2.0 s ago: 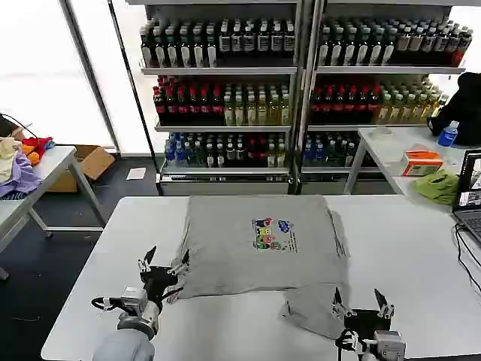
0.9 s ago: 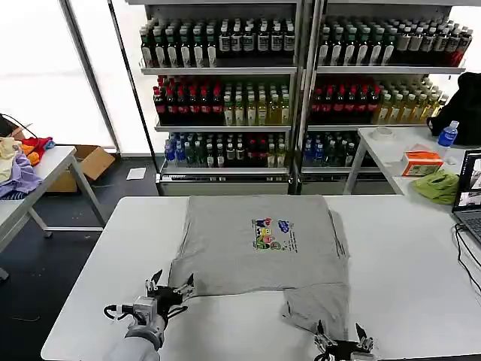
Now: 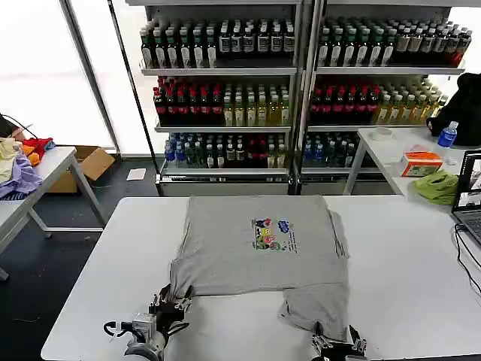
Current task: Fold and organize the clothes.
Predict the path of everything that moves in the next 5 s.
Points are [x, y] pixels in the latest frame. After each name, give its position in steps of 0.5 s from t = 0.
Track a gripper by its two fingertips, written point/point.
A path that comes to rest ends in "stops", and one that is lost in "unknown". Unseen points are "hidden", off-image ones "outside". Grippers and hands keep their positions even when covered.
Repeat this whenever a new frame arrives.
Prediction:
gray printed shirt: [266, 252] [265, 252] [265, 250] [262, 242] [260, 235] [260, 229] stops
robot's left gripper: [180, 288]/[181, 288] [185, 293]/[186, 293] [190, 289]/[190, 289] [194, 263]/[194, 263] [195, 236]/[195, 236] [199, 221]/[199, 221] [202, 214]/[202, 214] [189, 215]/[211, 216] [186, 217]/[208, 218] [184, 217]/[207, 219] [180, 223]/[203, 225]
robot's right gripper: [333, 326]/[333, 326] [335, 325]/[335, 325] [331, 305]/[331, 305] [337, 268]/[337, 268] [334, 234]/[334, 234] [329, 217]/[329, 217] [321, 206]/[321, 206] [303, 212]/[326, 212] [306, 206]/[331, 209] [318, 208]/[343, 212] [329, 228]/[355, 233]

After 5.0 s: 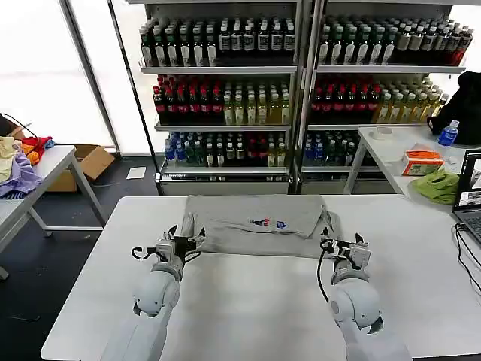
gray printed shirt: [259, 226] [259, 226] [259, 226] [260, 227] [261, 238] [263, 254] [263, 267] [262, 272] stops
robot's left gripper: [180, 223]/[203, 225] [177, 229]/[199, 230] [189, 239]/[189, 239] [190, 244]/[190, 244] [184, 248]/[184, 248] [176, 268]/[176, 268] [157, 285]/[186, 286] [150, 274]/[181, 275] [153, 235]/[182, 237] [177, 220]/[201, 223] [178, 219]/[200, 222]
robot's right gripper: [329, 228]/[355, 233] [328, 241]/[354, 245] [337, 254]/[337, 254] [336, 257]/[336, 257] [345, 259]/[345, 259] [353, 289]/[353, 289] [340, 308]/[371, 310] [358, 286]/[392, 291] [345, 222]/[375, 224] [318, 198]/[342, 198] [300, 194]/[321, 194]

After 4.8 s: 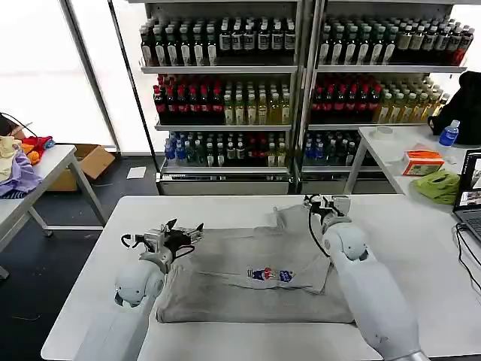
robot's left gripper: [180, 219]/[203, 222] [174, 218]/[196, 221] [184, 225]/[187, 225] [185, 231]/[186, 231] [184, 233]/[184, 233] [182, 227]/[182, 227] [179, 223]/[179, 223] [177, 233]/[177, 233] [181, 252]/[181, 252] [171, 258]/[195, 264] [165, 258]/[190, 263]
robot's right gripper: [307, 194]/[329, 194] [295, 198]/[316, 198] [295, 207]/[309, 206] [302, 213]/[302, 213] [304, 214]/[304, 214] [306, 206]/[306, 206] [314, 200]/[314, 200] [323, 234]/[323, 234] [333, 263]/[333, 263] [326, 270]/[353, 272] [341, 262]/[370, 266]

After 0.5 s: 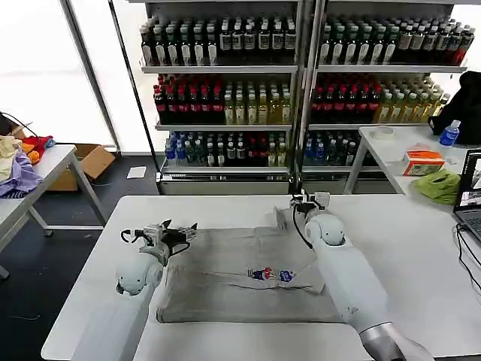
robot's left gripper: [174, 218]/[196, 221] [184, 225]/[187, 225] [185, 231]/[186, 231] [184, 233]/[184, 233] [182, 227]/[182, 227] [179, 223]/[179, 223] [177, 233]/[177, 233] [181, 252]/[181, 252] [171, 258]/[195, 264] [165, 258]/[190, 263] [175, 267]/[176, 267]
robot's right gripper: [295, 198]/[316, 198] [295, 207]/[309, 206] [302, 213]/[302, 213] [304, 214]/[304, 214] [306, 206]/[306, 206] [314, 200]/[314, 200] [323, 234]/[323, 234] [333, 263]/[333, 263] [326, 270]/[353, 272] [341, 262]/[370, 266] [350, 252]/[381, 255]

